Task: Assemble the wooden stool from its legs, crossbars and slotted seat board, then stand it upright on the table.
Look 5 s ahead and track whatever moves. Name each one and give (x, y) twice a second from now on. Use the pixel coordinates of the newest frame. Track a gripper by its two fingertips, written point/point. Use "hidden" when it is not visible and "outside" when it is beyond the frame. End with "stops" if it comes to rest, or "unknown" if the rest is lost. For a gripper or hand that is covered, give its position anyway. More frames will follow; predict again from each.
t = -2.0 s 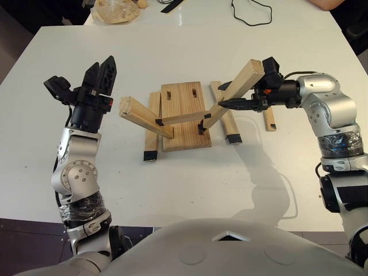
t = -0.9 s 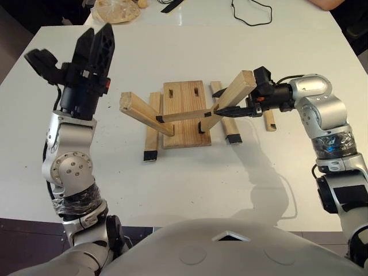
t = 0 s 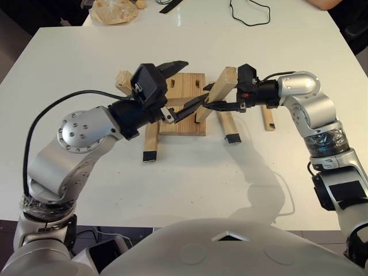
slotted wooden seat board: (183, 103) (183, 99) (183, 99) (183, 99) (183, 99) (184, 99) (186, 99) (186, 99) (186, 99) (189, 100) (193, 100)
wooden stool leg: (145, 98) (143, 93) (142, 92) (142, 92) (143, 92) (144, 91) (147, 90) (147, 90) (148, 90) (153, 92) (160, 90)
wooden stool leg: (216, 95) (208, 88) (207, 87) (207, 86) (207, 87) (208, 86) (211, 88) (212, 88) (212, 89) (216, 90) (221, 90)
wooden crossbar with black ends: (179, 101) (176, 96) (175, 94) (175, 94) (176, 94) (176, 94) (179, 94) (179, 95) (180, 95) (184, 97) (190, 95)
left gripper: (188, 63)/(209, 94) (193, 91)/(209, 117) (192, 86)/(209, 110) (193, 89)/(208, 108) (195, 94)/(205, 106) (195, 84)/(202, 92) (195, 95)/(201, 102) (195, 88)/(198, 92) (167, 74)/(169, 76) (87, 53)/(90, 53) (147, 82)/(150, 84)
right gripper: (202, 105)/(203, 89) (195, 98)/(195, 82) (195, 97)/(195, 80) (195, 96)/(195, 80) (195, 97)/(196, 81) (197, 97)/(196, 81) (201, 98)/(201, 83) (201, 98)/(202, 83) (202, 99)/(203, 84) (205, 100)/(206, 85) (212, 105)/(215, 89)

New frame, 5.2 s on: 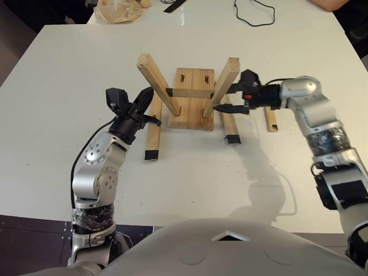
slotted wooden seat board: (193, 98) (191, 99) (193, 97) (193, 97) (204, 91) (201, 91) (198, 90) (195, 89) (199, 89) (201, 92) (199, 95)
wooden stool leg: (160, 87) (158, 88) (164, 87) (163, 86) (152, 60) (154, 61) (161, 67) (166, 76) (170, 75) (170, 80) (171, 83)
wooden stool leg: (221, 88) (219, 89) (225, 83) (223, 83) (193, 84) (199, 85) (213, 82) (224, 75) (228, 75) (229, 77) (230, 81)
wooden crossbar with black ends: (190, 93) (187, 94) (193, 91) (192, 90) (172, 75) (177, 77) (187, 79) (194, 81) (198, 81) (199, 85) (200, 88)
wooden leg with black tip: (152, 126) (152, 126) (152, 126) (152, 126) (146, 122) stops
left gripper: (151, 87)/(153, 89) (121, 78)/(123, 79) (152, 81)/(155, 82) (103, 68)/(106, 69) (177, 80)/(179, 81) (189, 70)/(192, 70) (213, 65)/(216, 66) (206, 12)/(209, 13) (137, 49)/(140, 50) (156, 65)/(159, 66) (154, 61)/(157, 62)
right gripper: (213, 108)/(219, 91) (235, 79)/(249, 70) (229, 78)/(237, 74) (267, 48)/(276, 51) (205, 75)/(213, 76) (210, 74)/(218, 73) (225, 66)/(233, 64) (259, 43)/(269, 44) (247, 57)/(255, 58) (237, 64)/(246, 63) (242, 66)/(250, 65)

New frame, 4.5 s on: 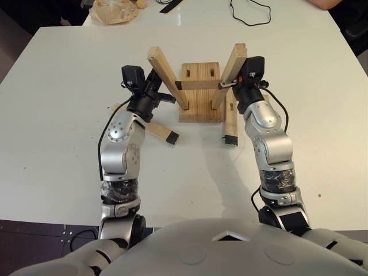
slotted wooden seat board: (201, 92) (199, 95) (198, 96) (198, 97) (198, 97) (198, 97) (197, 99) (196, 99) (207, 111) (207, 128) (206, 132)
wooden stool leg: (170, 80) (171, 83) (172, 86) (172, 87) (172, 88) (172, 88) (171, 90) (167, 90) (166, 78) (171, 79) (172, 80)
wooden stool leg: (229, 77) (230, 81) (231, 83) (231, 83) (231, 83) (232, 83) (231, 84) (228, 87) (200, 109) (170, 124) (164, 126)
wooden crossbar with black ends: (199, 85) (200, 88) (201, 90) (200, 91) (200, 91) (200, 92) (200, 93) (197, 94) (183, 95) (174, 103) (173, 105)
wooden leg with black tip: (145, 124) (145, 124) (145, 124) (145, 124) (145, 124) (145, 124) (145, 124) (145, 124) (138, 113) (130, 104) (129, 103)
wooden leg with black tip: (231, 113) (231, 113) (231, 113) (231, 113) (231, 113) (231, 113) (231, 113) (232, 114) (240, 125) (254, 151) (258, 156)
short wooden crossbar: (267, 113) (267, 113) (267, 113) (267, 113) (267, 113) (267, 113) (267, 113) (267, 113) (275, 115) (295, 130) (300, 134)
left gripper: (156, 65)/(159, 66) (154, 61)/(157, 62) (142, 58)/(145, 58) (115, 56)/(118, 56) (89, 53)/(91, 53) outside (140, 19)/(144, 20) (179, 114)/(180, 116) (177, 130)/(178, 132) (157, 113)/(158, 115) (166, 143)/(168, 145)
right gripper: (237, 64)/(246, 63) (242, 66)/(250, 65) (250, 60)/(259, 60) (265, 44)/(273, 44) (279, 28)/(287, 29) (226, 0)/(236, 0) (241, 14)/(248, 13) (221, 81)/(224, 79) (204, 116)/(204, 113) (190, 115)/(190, 113) (211, 102)/(211, 101)

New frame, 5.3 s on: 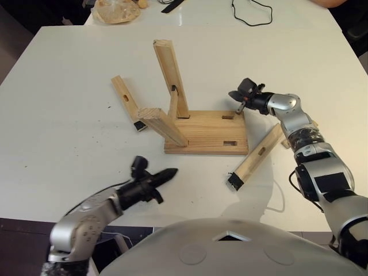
slotted wooden seat board: (206, 132) (202, 126) (200, 124) (197, 121) stops
wooden stool leg: (172, 80) (197, 63) (205, 63) (213, 62) (220, 62) stops
wooden stool leg: (164, 126) (156, 90) (160, 80) (165, 70) (168, 62) stops
wooden crossbar with black ends: (173, 105) (178, 83) (184, 77) (190, 72) (194, 67) stops
wooden leg with black tip: (129, 103) (129, 103) (127, 100) (125, 97) (123, 94) stops
left gripper: (176, 168)/(178, 170) (174, 131)/(176, 132) (158, 117)/(160, 118) (142, 103)/(144, 104) (130, 93)/(132, 93) (131, 94)/(133, 94) (134, 93)/(136, 93) (130, 95)/(132, 95) (96, 115)/(98, 115) (75, 99)/(78, 99) (69, 84)/(71, 84)
right gripper: (228, 94)/(229, 92) (224, 114)/(225, 113) (231, 103)/(233, 102) (238, 91)/(240, 92) (243, 82)/(247, 84) (241, 82)/(246, 83) (248, 70)/(251, 70) (289, 43)/(292, 44) (308, 97)/(314, 98) (300, 123)/(312, 120) (291, 133)/(307, 127)

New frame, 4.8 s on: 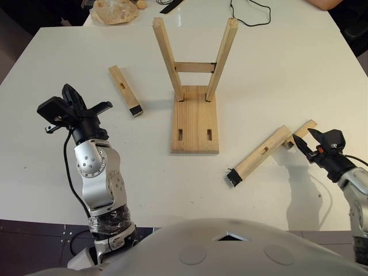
wooden leg with black tip: (259, 155) (259, 152) (259, 149) stops
short wooden crossbar: (299, 134) (300, 134) (301, 134) (301, 134) (298, 135) (288, 130) (288, 128) (290, 126) (297, 19) (262, 7) (217, 28)
left gripper: (66, 84)/(68, 84) (74, 83)/(76, 83) (82, 83)/(85, 83) (89, 83)/(91, 83) (89, 84)/(91, 84) (90, 88)/(92, 88) (84, 88)/(86, 88) (77, 87)/(79, 87) (46, 22)/(49, 22) outside (175, 0)/(189, 0)
right gripper: (293, 134)/(308, 128) (288, 131)/(305, 124) (283, 128)/(301, 120) (280, 127)/(299, 119) (283, 135)/(306, 128) (288, 124)/(309, 118) (291, 129)/(307, 123) (294, 137)/(304, 133) (290, 39)/(296, 40) (259, 1)/(267, 0) (239, 65)/(243, 53)

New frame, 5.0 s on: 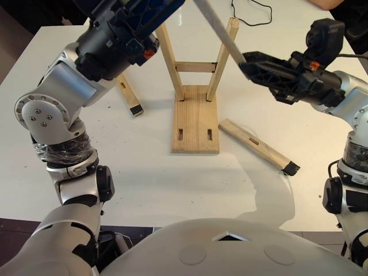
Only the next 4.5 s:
wooden leg with black tip: (126, 91) (126, 91) (126, 91) (126, 91) (126, 91) (131, 89) (133, 88) (135, 87) (132, 90) (131, 94)
short wooden crossbar: (217, 28) (215, 41) (170, 50) (125, 60) (102, 72) (113, 78) (114, 70) (114, 57) (134, 81) (129, 83)
left gripper: (175, 0)/(189, 0) (194, 0)/(202, 0) (154, 19)/(162, 20) (114, 38)/(123, 39) (94, 56)/(103, 59) (106, 62)/(115, 66) (106, 53)/(115, 57) (102, 41)/(112, 44) (125, 72)/(133, 77) (119, 72)/(126, 80)
right gripper: (239, 65)/(243, 53) (236, 76)/(240, 64) (256, 53)/(265, 45) (276, 30)/(291, 26) (290, 19)/(308, 18) (288, 32)/(305, 32) (285, 43)/(302, 43) (283, 50)/(299, 51) (283, 55)/(299, 56) (284, 68)/(300, 70)

